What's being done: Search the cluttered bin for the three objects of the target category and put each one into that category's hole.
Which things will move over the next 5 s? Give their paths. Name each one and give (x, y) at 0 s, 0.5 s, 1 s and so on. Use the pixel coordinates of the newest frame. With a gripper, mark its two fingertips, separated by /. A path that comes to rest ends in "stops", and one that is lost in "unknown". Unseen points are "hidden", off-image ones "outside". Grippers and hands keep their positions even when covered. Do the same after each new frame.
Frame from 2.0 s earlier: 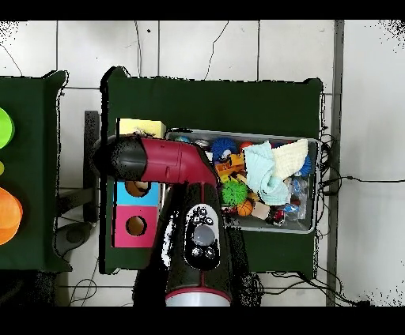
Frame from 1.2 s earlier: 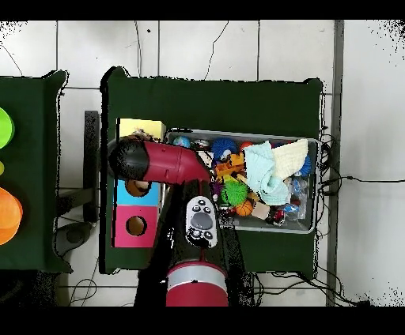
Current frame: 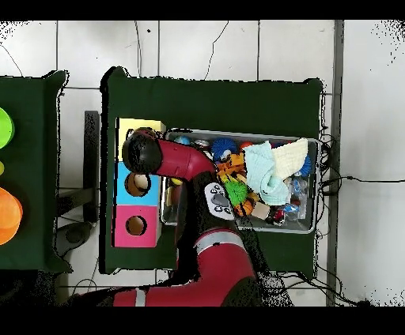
shiny multicolored snack packet: (140, 139) (140, 140) (140, 140) (140, 140) (140, 140) (139, 138) (139, 138) (141, 138) (150, 135) (153, 132) (151, 131)
gripper: (140, 134)/(145, 134) (138, 137)/(144, 137) (144, 139)/(144, 139) (145, 140)/(145, 140) (137, 146)/(137, 146) (136, 143)/(136, 143) (137, 143)/(137, 143) (146, 142)/(146, 142) (156, 137)/(156, 137) (154, 136)/(154, 136) (152, 137)/(152, 137)

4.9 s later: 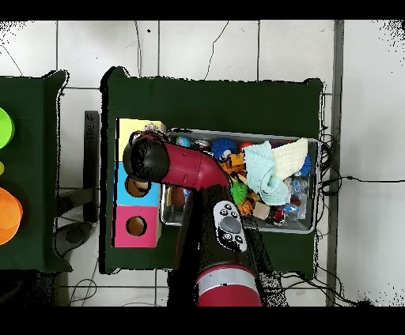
shiny multicolored snack packet: (151, 131) (147, 133) (140, 137) (139, 140) stops
gripper: (152, 136)/(152, 136) (148, 138)/(148, 138) (143, 146)/(143, 146) (139, 147)/(139, 147) (139, 147)/(140, 147) (138, 146)/(141, 147) (138, 146)/(141, 147) (136, 147)/(141, 148) (132, 151)/(141, 152) (128, 154)/(140, 155) (131, 156)/(145, 157)

